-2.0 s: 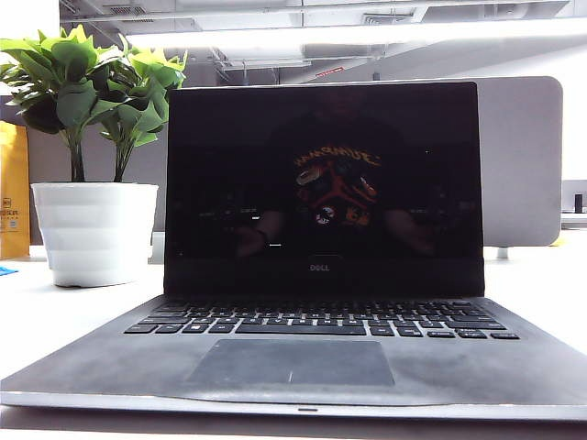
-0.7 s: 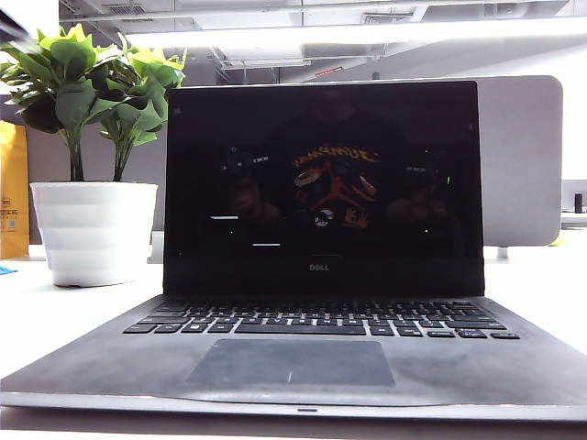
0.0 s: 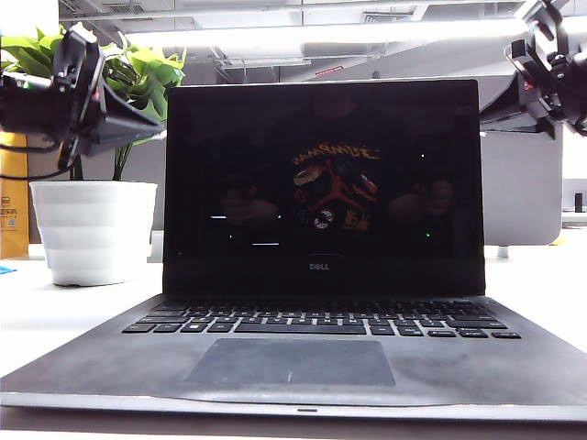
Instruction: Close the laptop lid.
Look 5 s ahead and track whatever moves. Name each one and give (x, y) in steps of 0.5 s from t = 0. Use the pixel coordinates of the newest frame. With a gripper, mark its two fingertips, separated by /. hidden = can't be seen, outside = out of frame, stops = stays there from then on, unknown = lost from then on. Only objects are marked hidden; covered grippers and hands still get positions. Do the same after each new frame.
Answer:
silver Dell laptop lid: (323, 190) (323, 189) (324, 187) (323, 180) (324, 176) (324, 199) (320, 306) (319, 332) stops
robot's left gripper: (158, 128)/(158, 128) (179, 138)/(179, 138) (189, 134)/(189, 134) (187, 123)/(187, 123) (192, 144)/(192, 144) (176, 201)/(176, 201) (133, 306)/(133, 306) (152, 224)/(152, 224) outside outside outside
robot's right gripper: (461, 128)/(461, 128) (449, 123)/(449, 123) (446, 129)/(446, 129) (441, 134)/(441, 134) (441, 155)/(441, 155) (431, 199)/(431, 199) (471, 306)/(471, 306) (429, 218)/(429, 218) (504, 8)/(504, 8) outside outside

